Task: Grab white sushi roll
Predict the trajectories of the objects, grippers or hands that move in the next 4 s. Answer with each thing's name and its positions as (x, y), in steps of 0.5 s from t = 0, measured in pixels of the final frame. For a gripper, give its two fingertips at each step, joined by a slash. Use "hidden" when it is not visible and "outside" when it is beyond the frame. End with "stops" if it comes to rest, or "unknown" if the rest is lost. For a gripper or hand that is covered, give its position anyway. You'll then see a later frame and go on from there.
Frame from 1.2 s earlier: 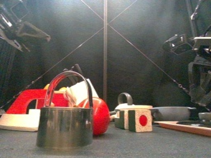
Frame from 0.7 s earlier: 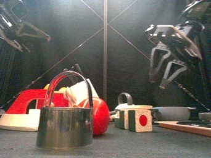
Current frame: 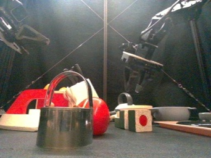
right gripper: (127, 91)/(137, 92) (127, 98)/(138, 99) (128, 105)/(139, 106) (129, 112)/(140, 113) (126, 112)/(143, 113) (126, 113)/(144, 115) (129, 116)/(145, 117) (130, 117)/(144, 118) (131, 118)/(142, 119)

